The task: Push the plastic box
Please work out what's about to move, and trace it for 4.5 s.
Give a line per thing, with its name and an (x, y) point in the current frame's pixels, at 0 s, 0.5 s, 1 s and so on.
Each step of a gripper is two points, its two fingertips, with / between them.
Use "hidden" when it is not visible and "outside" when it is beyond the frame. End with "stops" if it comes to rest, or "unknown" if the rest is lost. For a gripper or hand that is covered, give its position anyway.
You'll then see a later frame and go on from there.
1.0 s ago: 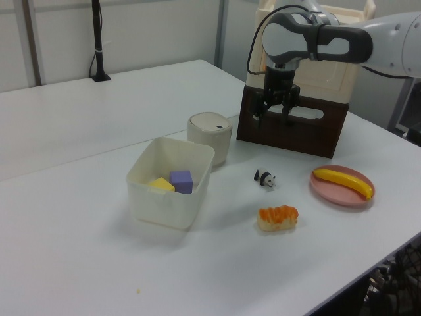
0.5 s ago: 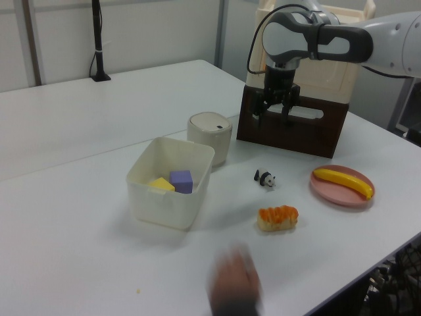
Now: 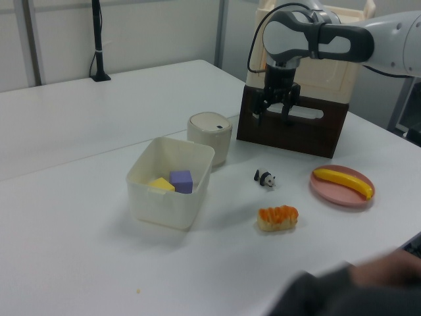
translucent white plastic box: (170, 182) (170, 182) (170, 182) (170, 182) (170, 182) (170, 182) (170, 182) (159, 180) (150, 179) (147, 179)
gripper: (283, 120)/(258, 125) (283, 120)/(259, 125) (283, 120)/(259, 125) (284, 120)/(259, 125) (274, 124)/(252, 132) (245, 147)/(233, 161) (225, 169)/(218, 186) (205, 165)/(200, 184) (189, 164)/(185, 184) (238, 137)/(221, 150)

